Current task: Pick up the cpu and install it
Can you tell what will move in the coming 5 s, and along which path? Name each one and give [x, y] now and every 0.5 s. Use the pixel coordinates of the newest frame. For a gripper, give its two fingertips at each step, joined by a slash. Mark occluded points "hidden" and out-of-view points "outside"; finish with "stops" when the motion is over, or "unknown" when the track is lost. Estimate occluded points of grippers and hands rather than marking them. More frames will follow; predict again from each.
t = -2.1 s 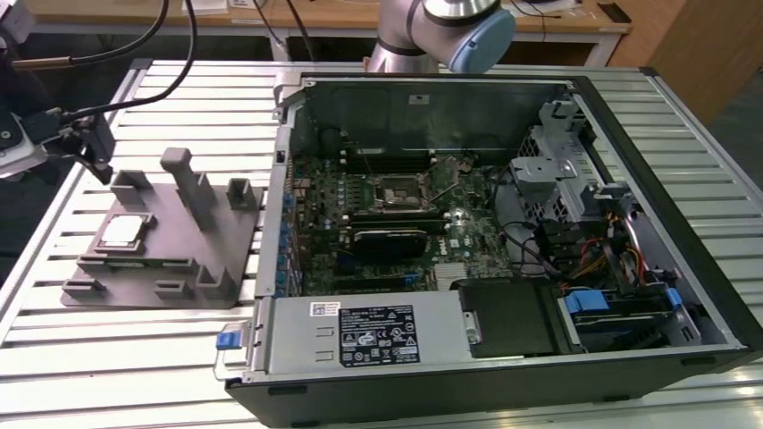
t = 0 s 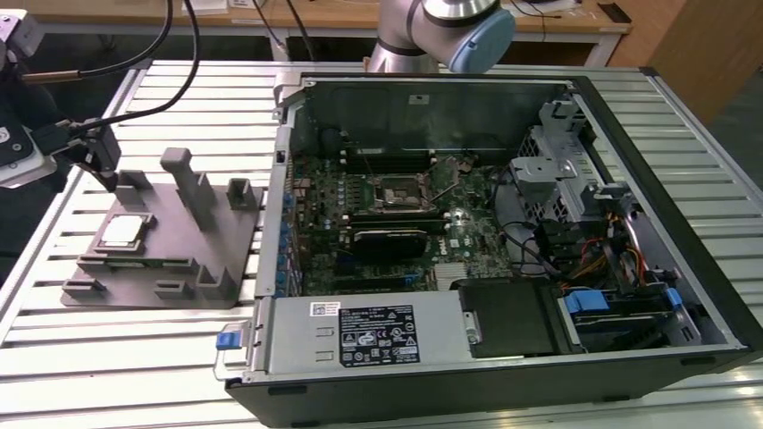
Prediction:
gripper: [117, 188]/[70, 189] [116, 188]/[70, 189] [117, 190]/[70, 191] [117, 192]/[70, 193] [117, 195]/[70, 196] [115, 196]/[68, 197] [113, 199]/[65, 199] [111, 203]/[62, 202] [109, 207]/[60, 205] [105, 210]/[54, 206] [103, 212]/[52, 208]

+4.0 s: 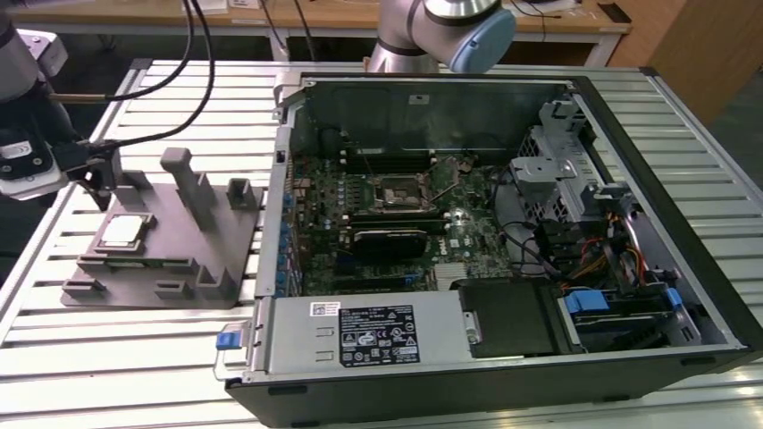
gripper: [109, 207]/[60, 205] [105, 210]/[54, 206] [103, 212]/[52, 208] [108, 213]/[57, 210] [117, 213]/[68, 212] [123, 213]/[75, 213] [128, 213]/[81, 215] [132, 216]/[85, 218] [135, 218]/[89, 221] [136, 221]/[91, 223] [138, 222]/[94, 225]

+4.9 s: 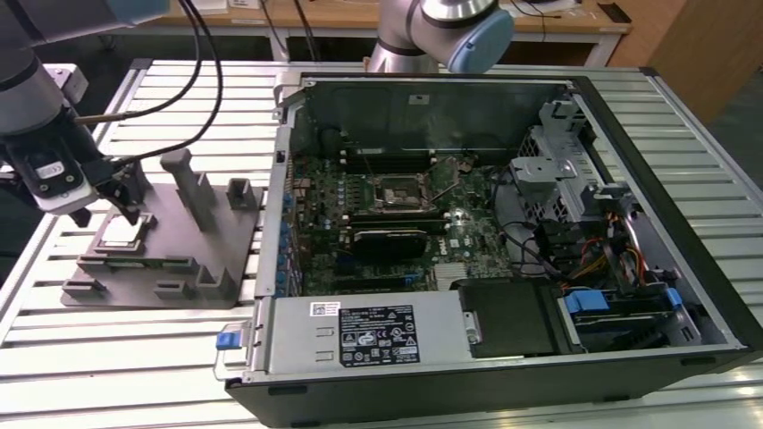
gripper: [138, 222]/[93, 224] [141, 224]/[98, 226] [144, 225]/[101, 227] [143, 225]/[101, 227] [143, 227]/[101, 229] [143, 228]/[102, 229] [144, 229]/[103, 229] [147, 230]/[106, 230] stops

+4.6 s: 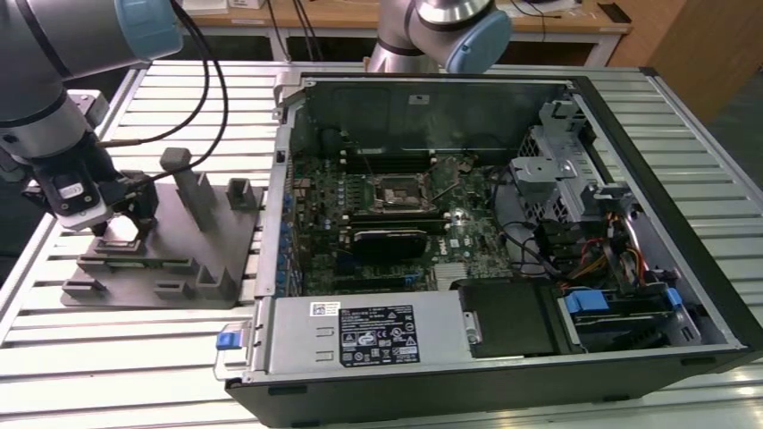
silver CPU chip: [122, 230] [120, 228] [119, 225] [118, 223] [117, 220] [113, 216] [108, 212] [104, 207] [99, 201] [94, 195] [89, 190]
gripper: [149, 232]/[108, 232] [146, 233]/[112, 233] [146, 233]/[113, 233] [144, 230]/[110, 230] [141, 226]/[106, 226] [138, 222]/[103, 222] [135, 219]/[100, 219] [132, 214]/[96, 214] [128, 209]/[91, 209] [123, 203]/[86, 203] [119, 197]/[81, 197]

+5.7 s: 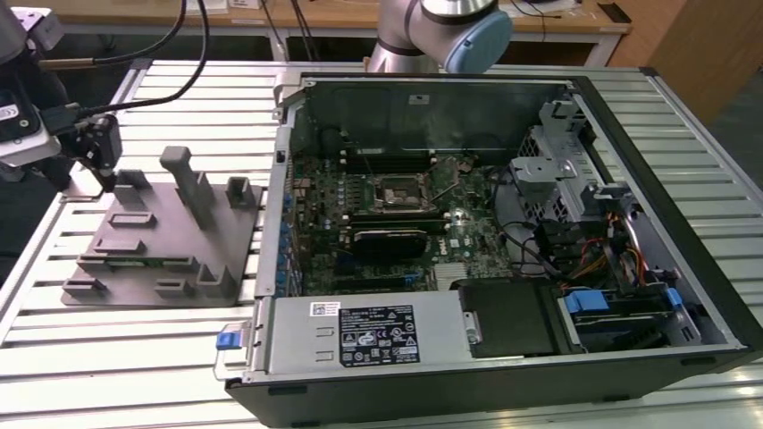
silver CPU chip: [83, 182] [79, 178] [75, 173] [71, 168] [66, 163] [60, 157] [54, 151] [49, 145] [43, 138] [37, 131] [30, 123]
gripper: [114, 190]/[75, 190] [111, 186]/[71, 186] [107, 181]/[67, 181] [104, 176]/[63, 176] [100, 171]/[59, 171] [96, 166]/[54, 165] [92, 160]/[49, 160] [87, 154]/[44, 153] [82, 147]/[38, 146] [77, 140]/[31, 139] [71, 132]/[25, 131]

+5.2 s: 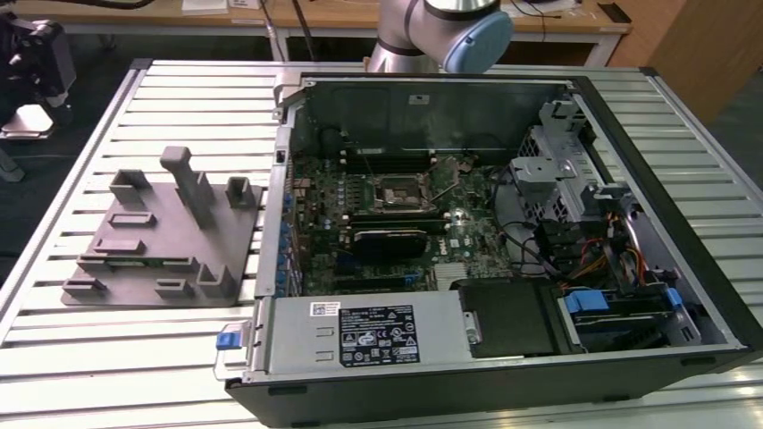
silver CPU chip: [27, 120] [20, 111] [14, 102] [8, 94] [13, 92] [19, 92] [26, 92] [35, 92] [45, 92] [56, 92] [67, 92]
gripper: [69, 129]/[22, 128] [63, 120]/[15, 119] [57, 112]/[8, 111] [50, 103]/[0, 102] [50, 103]/[0, 101] [58, 103]/[7, 101] [67, 103]/[17, 102] [76, 103]/[27, 102] [86, 103]/[37, 102] [96, 103]/[47, 102] [107, 103]/[57, 102]

